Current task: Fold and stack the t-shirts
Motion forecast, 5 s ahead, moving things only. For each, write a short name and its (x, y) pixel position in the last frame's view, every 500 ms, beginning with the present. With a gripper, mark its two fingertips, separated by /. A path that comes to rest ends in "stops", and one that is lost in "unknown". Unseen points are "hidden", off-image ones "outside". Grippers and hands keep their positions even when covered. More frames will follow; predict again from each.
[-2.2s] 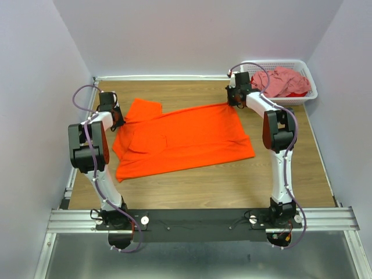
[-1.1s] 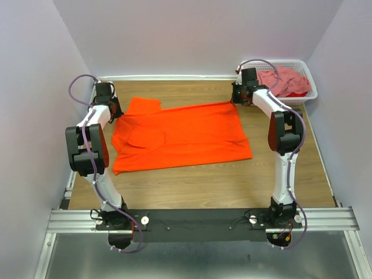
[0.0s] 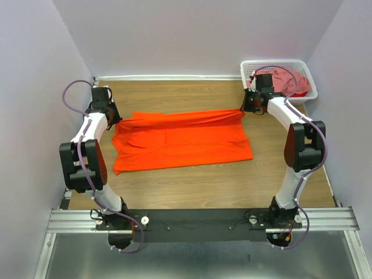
orange t-shirt: (180, 141) (179, 144) (179, 144) (179, 144) (179, 144) (179, 144) (179, 145) (181, 146) stops
robot's left gripper: (116, 121)/(116, 121) (118, 130)/(118, 130) (120, 137)/(120, 137) (116, 140)/(123, 137) (126, 116)/(133, 115) (134, 115)/(140, 114) (138, 117)/(138, 117) (137, 130)/(137, 130) (146, 152)/(146, 152) (145, 163)/(145, 163) (145, 164)/(145, 164)
robot's right gripper: (241, 110)/(241, 110) (241, 119)/(241, 119) (241, 126)/(241, 126) (236, 124)/(245, 127) (227, 121)/(238, 123) (216, 128)/(227, 128) (214, 132)/(225, 131) (214, 132)/(225, 132) (212, 130)/(223, 129) (212, 129)/(222, 129) (203, 125)/(212, 123)

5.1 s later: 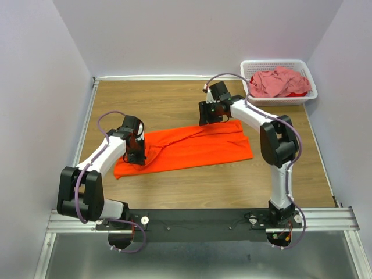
robot's left gripper: (145, 164)/(145, 164) (144, 165)/(144, 165) (141, 159)/(148, 158) (163, 129)/(170, 131) (198, 119)/(203, 123) (212, 127)/(215, 130) (213, 130)/(214, 132) (213, 129)/(213, 129) (212, 133)/(212, 133) (219, 140)/(219, 140) (217, 146)/(218, 147)
robot's right gripper: (200, 125)/(208, 123) (194, 131)/(200, 130) (200, 140)/(206, 138) (218, 133)/(224, 133) (240, 130)/(250, 135) (244, 129)/(255, 135) (244, 129)/(254, 135) (244, 129)/(254, 135) (242, 129)/(255, 135) (243, 127)/(257, 135) (241, 126)/(254, 134)

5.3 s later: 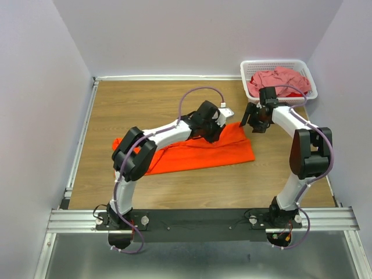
orange t-shirt: (184, 151) (184, 151) (184, 146) (202, 138) (202, 138) (203, 139) (205, 140) (205, 141) (203, 141) (200, 141) (198, 142)
robot's left gripper: (216, 137)/(217, 139) (159, 136)/(161, 136) (134, 145)/(136, 144) (139, 131)/(141, 131) (160, 132)/(163, 132) (171, 139)/(174, 140) (180, 143)/(184, 144) (197, 155)/(200, 158) (155, 136)/(159, 136) (150, 140)/(154, 139) (149, 116)/(153, 115)
robot's right gripper: (240, 126)/(252, 131) (229, 127)/(234, 128) (238, 126)/(240, 127) (253, 121)/(257, 123) (241, 111)/(253, 114) (235, 119)/(247, 122) (234, 120)/(246, 123) (224, 124)/(236, 125) (212, 132)/(224, 132) (224, 141)/(237, 142) (210, 163)/(222, 162)

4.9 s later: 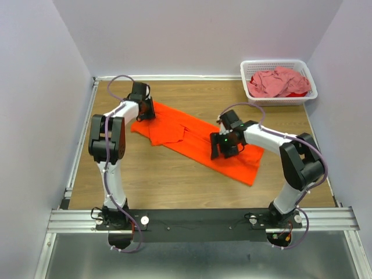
orange t-shirt: (199, 141) (193, 143) (188, 145) (186, 143) (184, 140) (183, 139) stops
robot's left gripper: (149, 118)/(153, 117) (145, 104)/(149, 103) (151, 113)/(155, 112) (157, 115)/(162, 115) (161, 99)/(165, 99) (144, 80)/(152, 79) (148, 124)/(157, 123) (151, 143)/(160, 142) (154, 149)/(162, 149) stops
robot's right gripper: (212, 159)/(224, 158) (204, 164)/(217, 160) (211, 165)/(224, 158) (210, 175)/(222, 169) (189, 177)/(202, 171) (193, 154)/(206, 149) (203, 167)/(206, 166) (198, 179)/(202, 177) (195, 182)/(200, 180) (196, 182)/(201, 179) (200, 181)/(200, 181)

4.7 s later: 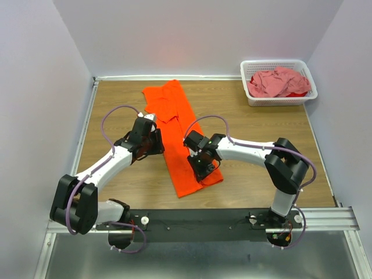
robot's left gripper: (156, 149)/(164, 149) (158, 150)/(165, 150) (160, 157)/(168, 157) (161, 163)/(170, 162) (157, 158)/(167, 155) (151, 164)/(165, 157) (168, 182)/(182, 176) (176, 196)/(190, 192) (178, 198)/(189, 193) (179, 197)/(189, 192) (184, 195)/(184, 194)
robot's right gripper: (198, 180)/(200, 179) (202, 182)/(202, 182) (200, 186)/(202, 185) (196, 179)/(203, 175) (194, 184)/(196, 183) (193, 178)/(199, 174) (219, 161)/(228, 160) (221, 180)/(228, 179) (219, 181)/(224, 181) (218, 181)/(224, 181) (221, 182)/(221, 182)

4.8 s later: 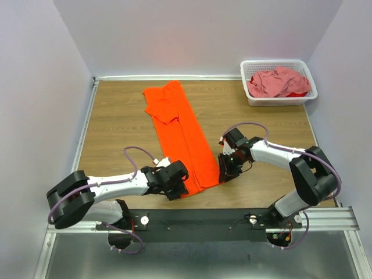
orange t-shirt: (183, 140) (185, 144) (186, 147) (186, 142) (183, 134) (180, 131) (180, 130) stops
robot's left gripper: (181, 196)/(187, 193) (183, 195)/(183, 195) (175, 203)/(175, 203) (171, 184)/(171, 184) (162, 151)/(162, 151) (157, 137)/(157, 137) (159, 133)/(159, 133) (162, 134)/(162, 134) (161, 133)/(161, 133) (154, 134)/(165, 131) (167, 139)/(170, 139)
robot's right gripper: (219, 181)/(223, 181) (222, 186)/(222, 186) (217, 206)/(217, 206) (203, 176)/(203, 176) (206, 153)/(206, 153) (202, 144)/(202, 144) (203, 142)/(203, 142) (204, 140)/(204, 140) (203, 137)/(203, 137) (200, 135)/(205, 135) (188, 136)/(191, 135)

